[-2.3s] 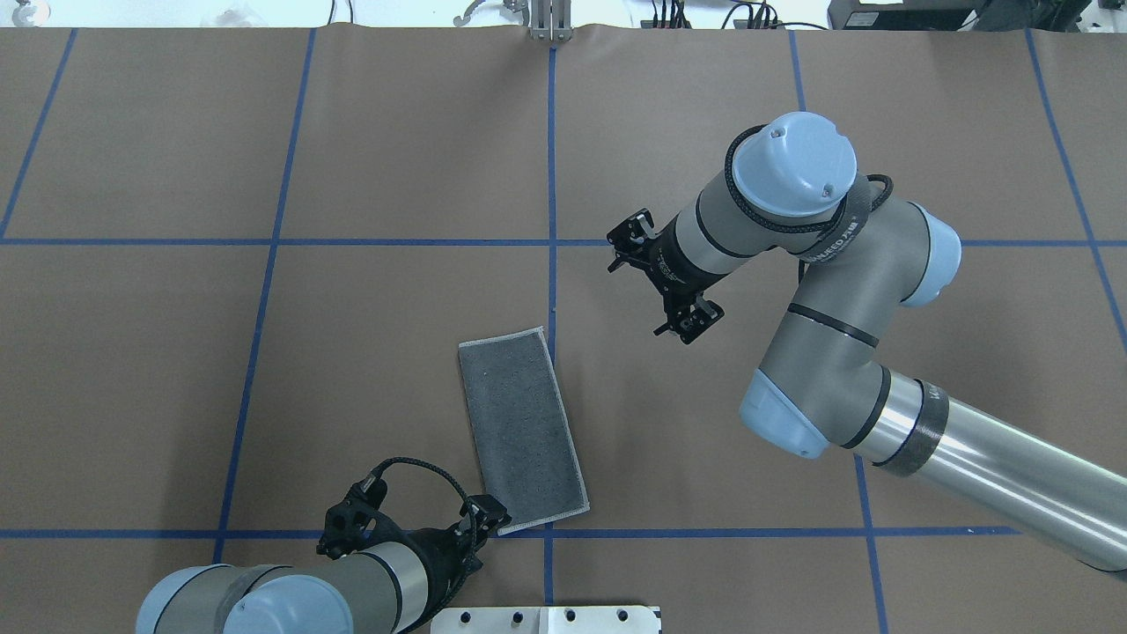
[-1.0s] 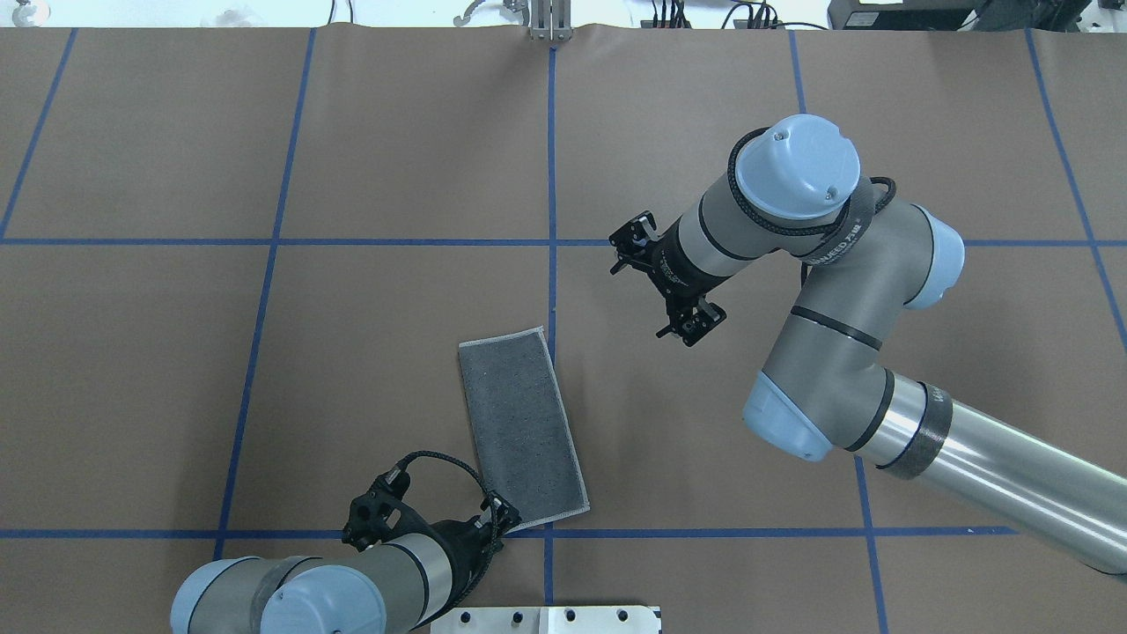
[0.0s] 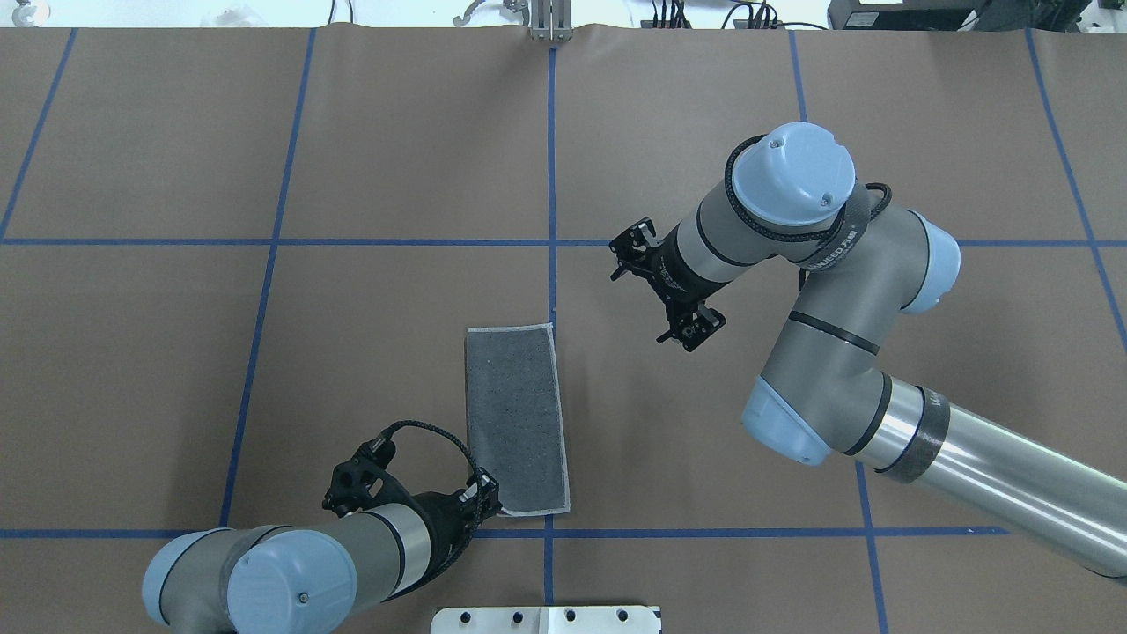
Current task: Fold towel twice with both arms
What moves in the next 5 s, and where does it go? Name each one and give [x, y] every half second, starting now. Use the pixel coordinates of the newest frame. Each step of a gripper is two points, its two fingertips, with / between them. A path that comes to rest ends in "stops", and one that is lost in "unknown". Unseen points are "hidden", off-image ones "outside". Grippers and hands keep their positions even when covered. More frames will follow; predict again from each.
grey towel with pink inner side: [516, 419] [515, 406] [512, 395] [507, 389] [508, 383] [518, 368] [530, 348] [527, 331] stops
robot's left gripper: [498, 504]/[498, 504] [480, 467]/[480, 467] [461, 445]/[461, 445] [446, 436]/[447, 436] [452, 428]/[453, 428] [503, 384]/[503, 384] [535, 313]/[536, 313] [541, 275]/[542, 274] [523, 265]/[546, 241] [505, 259]/[550, 210] [489, 295]/[534, 248]
robot's right gripper: [618, 279]/[661, 336] [620, 277]/[662, 333] [621, 274]/[663, 331] [618, 272]/[661, 329] [621, 267]/[663, 324] [673, 238]/[718, 292] [700, 230]/[747, 282] [702, 231]/[749, 282] [701, 230]/[748, 281] [683, 226]/[728, 276] [658, 217]/[703, 267]

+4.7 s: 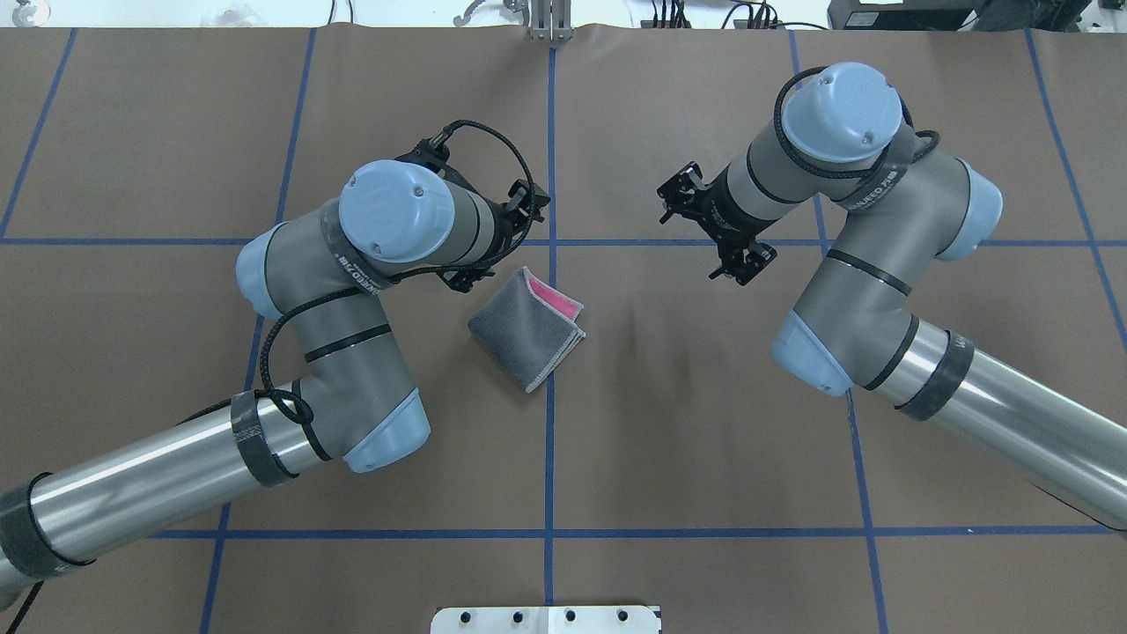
robot's left gripper: [493, 266]/[538, 218] [502, 305]/[547, 259] [502, 311]/[548, 266] [485, 321]/[530, 277] [467, 338]/[512, 294] [451, 343]/[498, 298] [425, 313]/[472, 264] [361, 298]/[413, 255] [346, 289]/[399, 247] [339, 281]/[393, 239] [339, 279]/[393, 238]
robot's right gripper: [669, 223]/[714, 273] [657, 213]/[702, 263] [666, 207]/[711, 258] [666, 207]/[711, 258] [667, 207]/[712, 258] [665, 208]/[710, 259] [646, 211]/[691, 262] [601, 219]/[648, 268] [565, 234]/[617, 276] [535, 252]/[590, 280] [533, 272]/[580, 278]

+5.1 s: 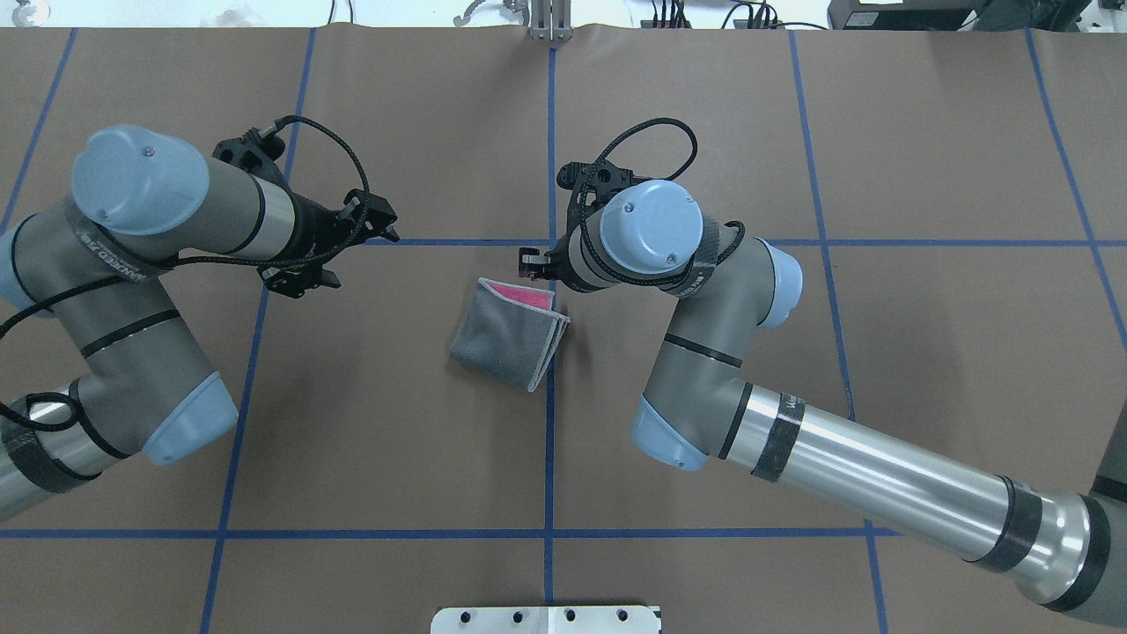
robot's left gripper: [339, 279]/[393, 238] [338, 280]/[392, 238] [338, 279]/[392, 237] [338, 278]/[392, 236] [338, 275]/[391, 232] [338, 273]/[391, 231] [339, 273]/[393, 230] [341, 272]/[394, 229] [343, 274]/[396, 230] [364, 278]/[415, 231] [437, 311]/[486, 262]
robot's right gripper: [534, 274]/[576, 277] [532, 274]/[561, 273] [529, 280]/[558, 278] [533, 286]/[554, 285] [544, 286]/[545, 286] [540, 285]/[540, 285] [547, 288]/[547, 288] [553, 303]/[553, 303] [551, 304]/[551, 304] [544, 284]/[577, 285] [623, 263]/[681, 270]

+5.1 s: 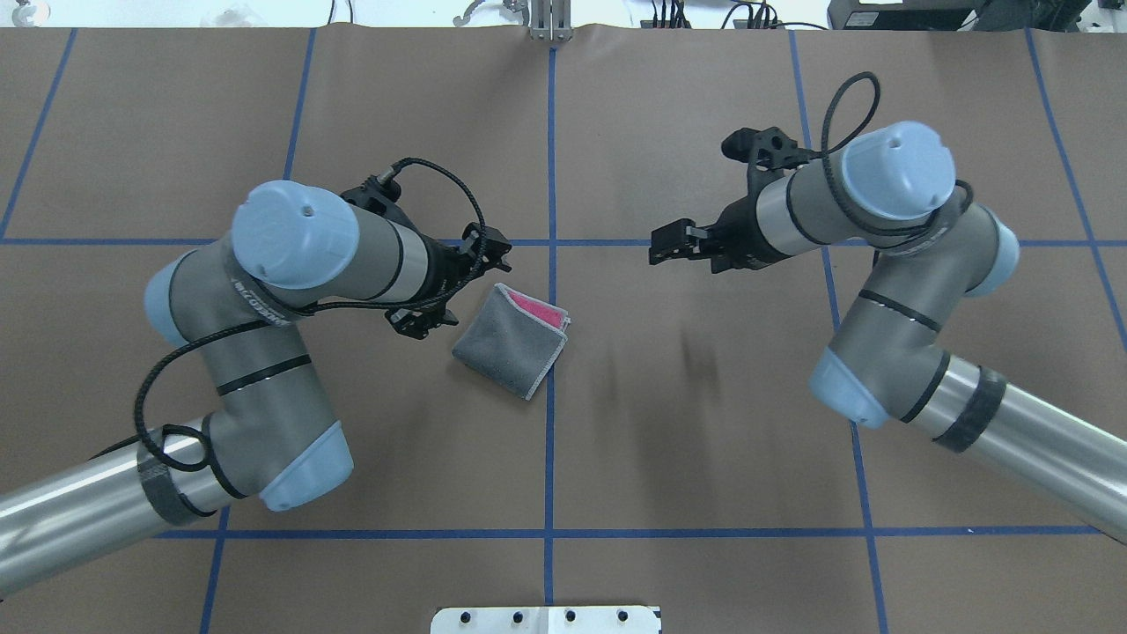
robot's left gripper: [455, 315]/[504, 267] [501, 318]/[548, 273] [505, 319]/[551, 276] [495, 307]/[542, 265] [482, 288]/[529, 247] [408, 244]/[456, 200] [311, 232]/[366, 193] [163, 223]/[236, 210] outside/[65, 224] outside outside
robot's right gripper: [653, 257]/[710, 265] [746, 231]/[801, 246] [760, 226]/[815, 242] [760, 225]/[815, 242] [763, 227]/[818, 244] [788, 204]/[843, 223] [836, 177]/[893, 200] [902, 166]/[964, 181] [1001, 182]/[1068, 179] [1067, 172]/outside [1064, 169]/outside

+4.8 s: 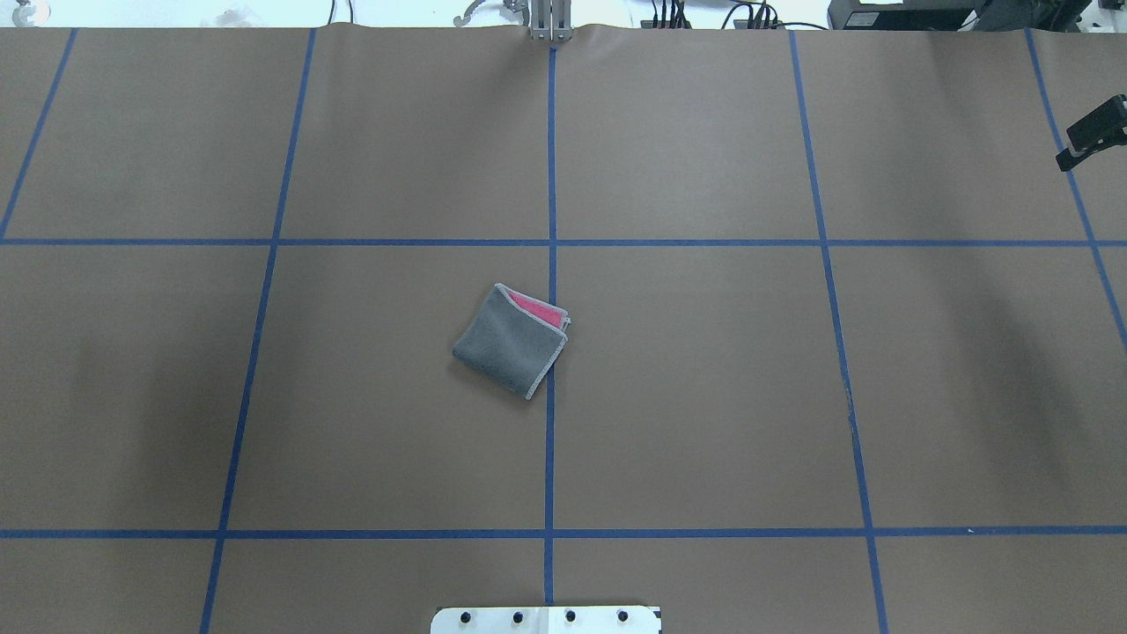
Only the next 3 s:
robot's right gripper: [1064, 167]/outside [1070, 178]/outside [1095, 182]/outside [1110, 177]/outside [1108, 175]/outside [1105, 185]/outside [1103, 186]/outside

